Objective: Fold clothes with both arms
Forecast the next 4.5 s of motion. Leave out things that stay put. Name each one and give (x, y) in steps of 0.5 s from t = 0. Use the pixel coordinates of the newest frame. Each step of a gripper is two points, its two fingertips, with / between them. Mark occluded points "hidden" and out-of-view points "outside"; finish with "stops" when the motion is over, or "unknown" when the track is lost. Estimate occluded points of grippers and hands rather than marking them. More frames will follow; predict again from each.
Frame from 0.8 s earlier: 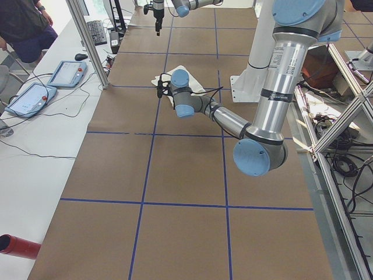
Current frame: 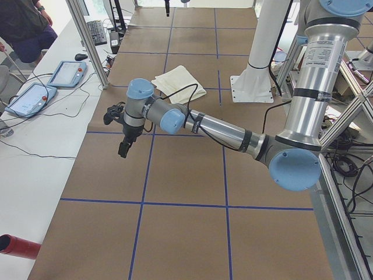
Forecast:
robot's left gripper: (123, 161)/(133, 147) (140, 191)/(152, 174) (149, 208)/(160, 189) (156, 208)/(163, 187) (159, 203)/(165, 182) stops
robot's right gripper: (170, 15)/(169, 9) (180, 12)/(179, 6) (181, 12)/(180, 7) (182, 12)/(181, 7) (183, 12)/(183, 7) (183, 4)/(183, 0) stops

